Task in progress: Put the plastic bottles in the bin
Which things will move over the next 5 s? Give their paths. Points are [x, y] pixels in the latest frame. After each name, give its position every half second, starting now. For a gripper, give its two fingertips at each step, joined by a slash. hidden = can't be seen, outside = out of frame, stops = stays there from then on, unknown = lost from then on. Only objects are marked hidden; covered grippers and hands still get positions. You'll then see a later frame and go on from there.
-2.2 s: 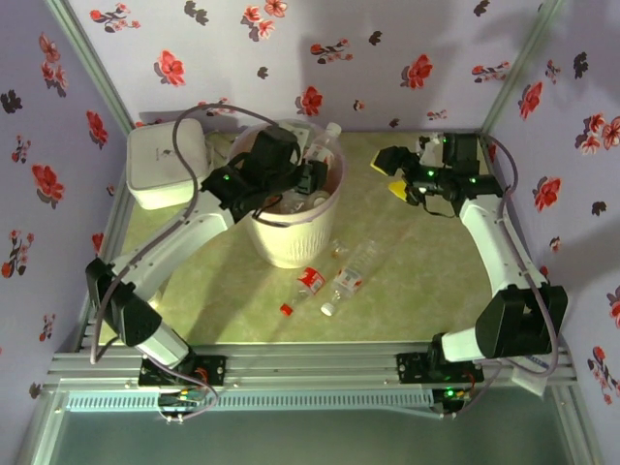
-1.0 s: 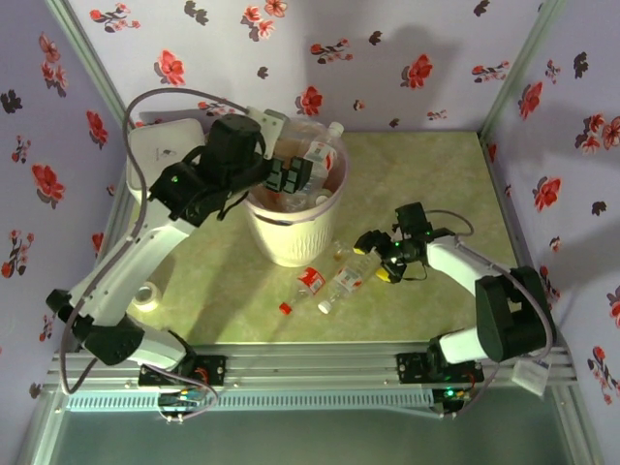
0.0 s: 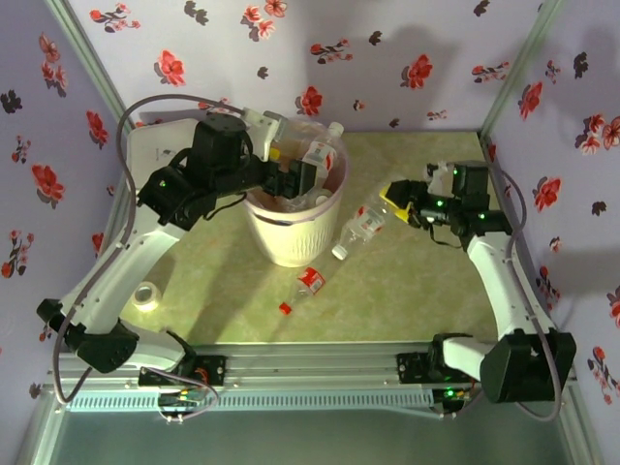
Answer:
clear bottle with white cap: [371, 217] [345, 177] [329, 163] [315, 147] [302, 149] [290, 151] [282, 153] stops
robot's left gripper: [280, 154]/[314, 168] [307, 157]/[336, 170] [323, 158]/[343, 168] [308, 143]/[326, 151] [274, 120]/[294, 125] [269, 133]/[301, 140] [276, 142]/[293, 146] [280, 151]/[288, 152] [282, 148]/[292, 149] [271, 153]/[296, 159] [249, 146]/[275, 152]
robot's right gripper: [382, 194]/[390, 206] [355, 155]/[358, 156] [343, 145]/[345, 146] [345, 142]/[353, 142] [365, 148]/[378, 152] [365, 151]/[378, 156] [364, 153]/[378, 157] [366, 161]/[385, 172] [364, 231]/[380, 250] [342, 242]/[357, 261] [330, 247]/[345, 265]

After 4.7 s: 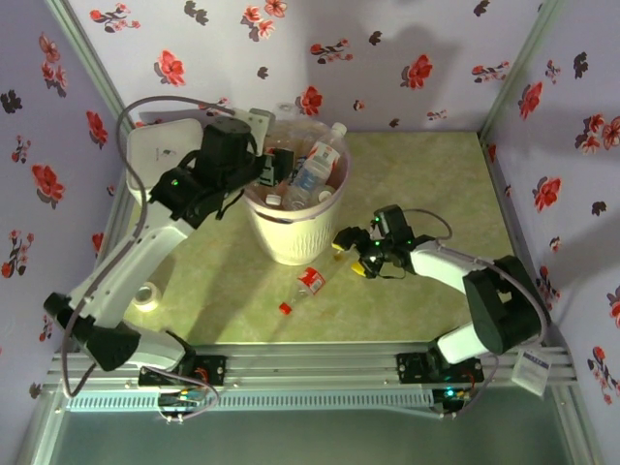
cola bottle with red cap: [316, 275] [315, 274] [325, 282] [334, 252] [322, 221] [307, 191] [284, 161] [254, 126] [254, 114] [257, 136] [259, 151]
robot's left gripper: [263, 148]/[288, 154] [249, 150]/[275, 156] [252, 152]/[278, 158] [268, 171]/[299, 183] [302, 174]/[328, 187] [325, 169]/[338, 176] [315, 155]/[325, 160] [240, 90]/[256, 95] [247, 81]/[263, 86] [257, 114]/[271, 116] [256, 120]/[282, 124]
robot's right gripper: [335, 245]/[352, 265] [329, 247]/[341, 263] [338, 253]/[350, 263] [347, 216]/[357, 221] [336, 165]/[341, 166] [328, 158]/[331, 157] [344, 131]/[353, 133] [357, 131]/[370, 137] [359, 144]/[373, 150] [359, 150]/[376, 156] [363, 156]/[384, 167]

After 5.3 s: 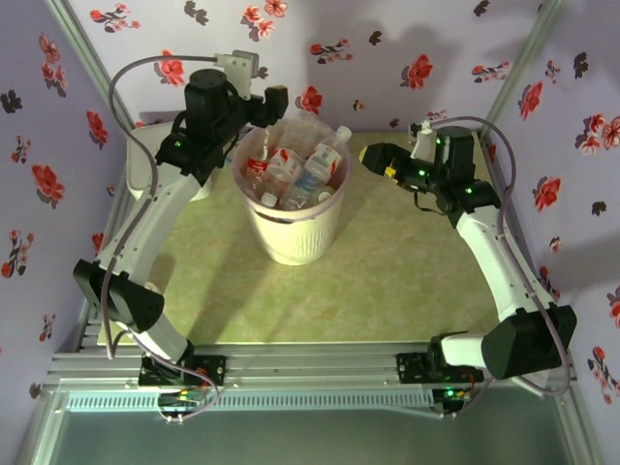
robot's left gripper: [251, 83]/[281, 89] [274, 112]/[283, 113] [267, 109]/[288, 112] [230, 108]/[262, 113] [180, 159]/[223, 160] [165, 218]/[205, 216] [167, 231]/[204, 228] [169, 222]/[204, 219] [163, 216]/[199, 212] [162, 221]/[196, 215] [162, 221]/[196, 215]
robot's right gripper: [363, 156]/[384, 167] [363, 156]/[384, 168] [361, 154]/[383, 166] [335, 164]/[364, 169] [362, 149]/[393, 154] [414, 181]/[447, 194] [424, 202]/[458, 210] [423, 216]/[457, 224] [424, 214]/[457, 223] stops

